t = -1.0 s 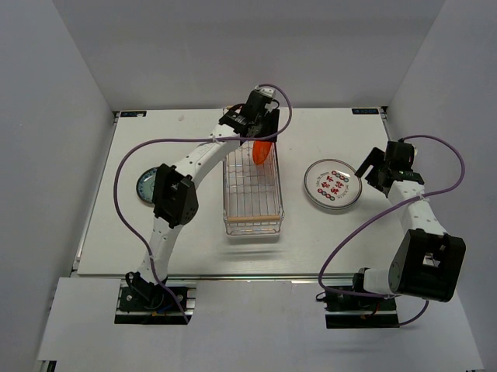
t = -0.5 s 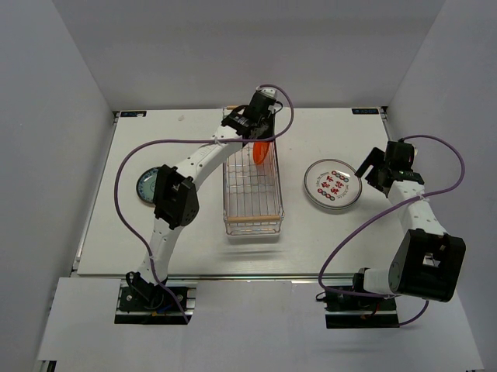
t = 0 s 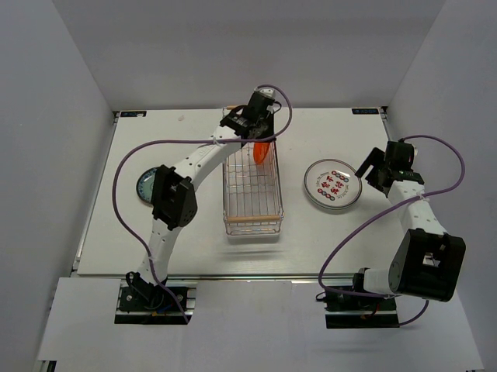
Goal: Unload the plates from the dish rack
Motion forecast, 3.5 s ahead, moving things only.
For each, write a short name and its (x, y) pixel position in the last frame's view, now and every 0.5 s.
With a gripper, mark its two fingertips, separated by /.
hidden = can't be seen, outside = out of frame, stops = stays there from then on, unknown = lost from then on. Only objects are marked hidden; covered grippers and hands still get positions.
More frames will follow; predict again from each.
orange plate: (263, 146) (253, 122) (195, 138) (166, 157) (155, 178) (157, 183) stops
robot's left gripper: (269, 137)/(270, 137) (263, 115)/(263, 115) (212, 115)/(213, 114) (169, 164)/(170, 164) (169, 167)/(170, 167) (165, 170)/(176, 166) (157, 162)/(175, 153) (150, 161)/(174, 149)
robot's right gripper: (361, 174)/(382, 187) (361, 174)/(382, 187) (361, 174)/(382, 187) (359, 175)/(380, 188) (359, 175)/(379, 187) (359, 175)/(379, 188) (361, 165)/(382, 178) (362, 154)/(385, 164)

